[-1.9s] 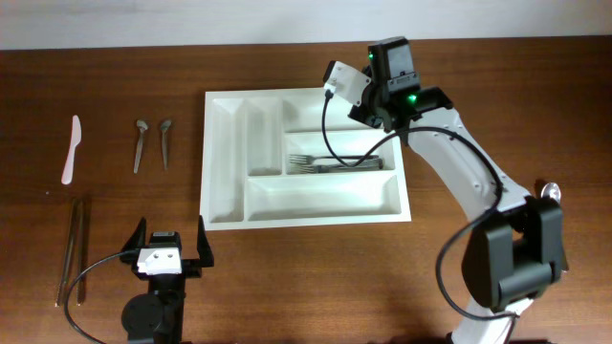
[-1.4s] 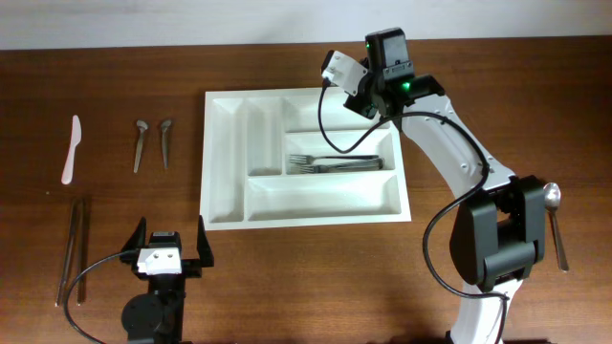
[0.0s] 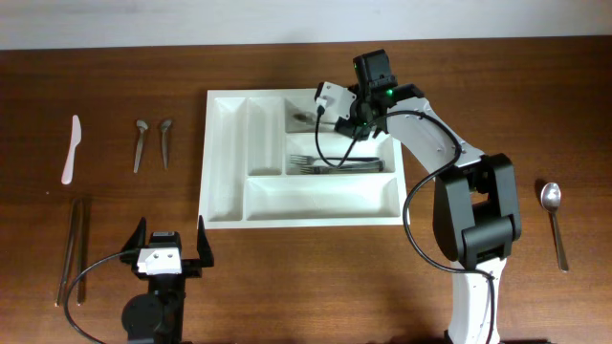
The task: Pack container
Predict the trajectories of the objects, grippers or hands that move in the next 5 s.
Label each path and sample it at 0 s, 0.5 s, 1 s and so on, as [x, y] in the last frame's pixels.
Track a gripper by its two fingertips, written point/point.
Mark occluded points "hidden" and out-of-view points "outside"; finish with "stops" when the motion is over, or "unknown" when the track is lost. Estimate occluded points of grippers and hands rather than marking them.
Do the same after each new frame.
robot's right gripper: [338, 131]/[348, 100] [362, 82]/[391, 47] [501, 64]/[557, 47] [534, 95]/[589, 96] [528, 201]/[573, 204] [556, 206]/[603, 213] [550, 209]/[594, 208] [539, 218]/[580, 216] [536, 220]/[578, 217] stops

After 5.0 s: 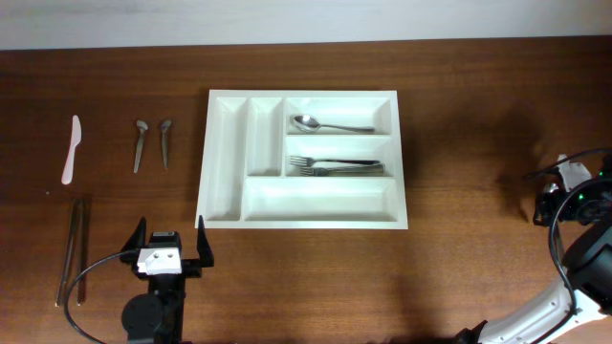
large metal spoon: [555, 223] [555, 223] [555, 223] [555, 223] [555, 223] [555, 223] [556, 222] [558, 219] [544, 181] [477, 117] [399, 100]
robot's right gripper: [535, 222]/[576, 220] [533, 224]/[574, 221] [532, 224]/[572, 222] [538, 225]/[567, 223] [544, 225]/[560, 224] [547, 225]/[557, 224] [549, 224]/[556, 224] [556, 219]/[558, 219] [552, 186]/[554, 186] [466, 103]/[467, 102] [364, 82]/[366, 80]

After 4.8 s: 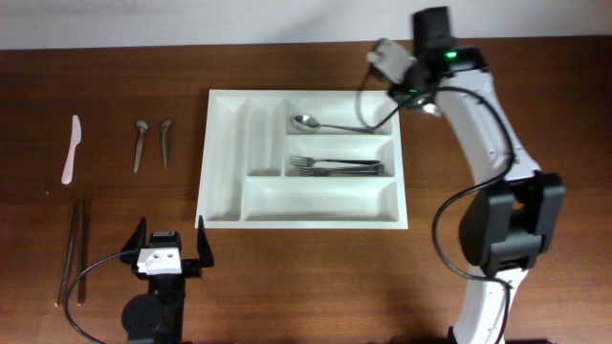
large metal spoon: [411, 96] [380, 106] [350, 118] [340, 123] stops
robot's right gripper: [396, 85]/[397, 83] [353, 98]/[353, 96] [350, 106]/[353, 101] [343, 108]/[361, 71] [411, 75]/[451, 40] [509, 70]/[571, 62] [553, 141]/outside [555, 157]/[610, 169] [555, 149]/[609, 160] stops

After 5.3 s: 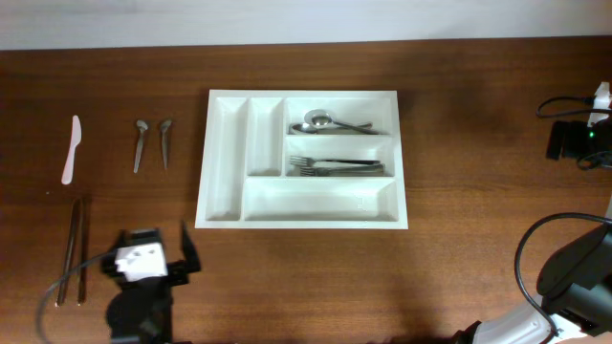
robot's left gripper: [126, 232]/[180, 223] [88, 218]/[150, 207] [46, 187]/[105, 172] [43, 212]/[102, 205] [61, 208]/[117, 200] [56, 201]/[112, 199] [35, 224]/[88, 212] [35, 219]/[85, 210] [57, 235]/[102, 230] [50, 237]/[96, 233] [52, 239]/[98, 234]

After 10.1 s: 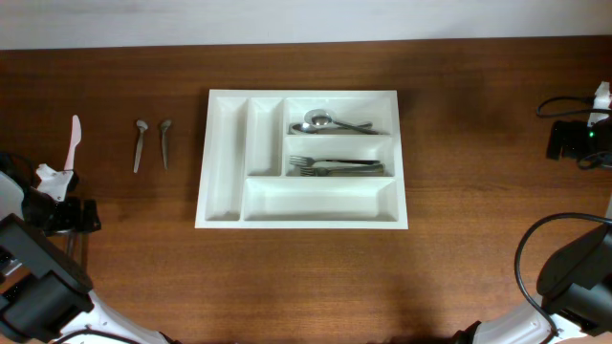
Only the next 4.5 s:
robot's left gripper: [56, 233]/[100, 227] [55, 232]/[100, 227] [43, 242]/[88, 234] [56, 248]/[98, 239] [52, 246]/[95, 239] [60, 236]/[103, 235] [58, 244]/[101, 241] [59, 244]/[102, 240] [60, 245]/[103, 241] [70, 245]/[90, 243]

